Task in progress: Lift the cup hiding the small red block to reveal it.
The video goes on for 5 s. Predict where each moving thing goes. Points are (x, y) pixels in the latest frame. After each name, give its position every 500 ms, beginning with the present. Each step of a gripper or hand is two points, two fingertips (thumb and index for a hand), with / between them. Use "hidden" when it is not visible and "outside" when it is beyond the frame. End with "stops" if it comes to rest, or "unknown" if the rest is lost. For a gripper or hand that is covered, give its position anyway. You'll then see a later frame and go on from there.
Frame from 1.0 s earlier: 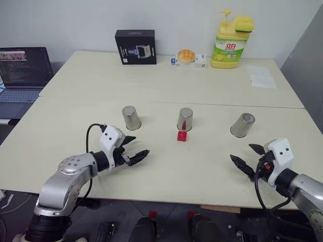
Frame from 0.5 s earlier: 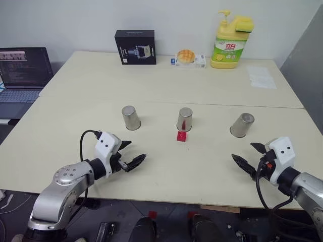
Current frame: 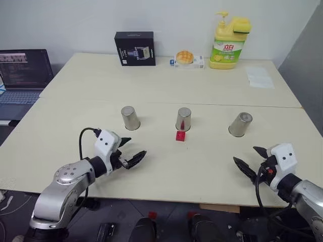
steel cup: (184, 119) (184, 119) (182, 115) (180, 111) (177, 110) (170, 127) (132, 117) (127, 122) stops
steel cup: (131, 118) (131, 118) (131, 118) (131, 118) (131, 118) (139, 119) (175, 124) (179, 122) stops
left gripper: (132, 138)/(146, 151) (132, 141)/(146, 154) (131, 141)/(146, 154) (131, 141)/(146, 153) (131, 140)/(146, 153) (132, 139)/(147, 152) (130, 138)/(146, 150) (121, 136)/(138, 147) (111, 133)/(131, 139) (116, 125)/(136, 128) (119, 119)/(138, 120)
right gripper: (253, 147)/(233, 157) (253, 147)/(233, 157) (252, 148)/(232, 157) (251, 148)/(231, 158) (250, 148)/(231, 158) (250, 148)/(231, 158) (249, 147)/(230, 157) (241, 144)/(223, 157) (222, 138)/(208, 158) (218, 136)/(205, 158) (221, 140)/(206, 159)
hand on the left: outside outside outside outside outside (177, 127)/(161, 122) (137, 119)/(121, 107) (136, 124)/(117, 106) outside outside outside
hand on the right: outside outside outside outside (134, 81)/(127, 77) (142, 116)/(126, 111) (180, 129)/(165, 119) (201, 111)/(188, 105) (256, 52)/(246, 65) outside outside

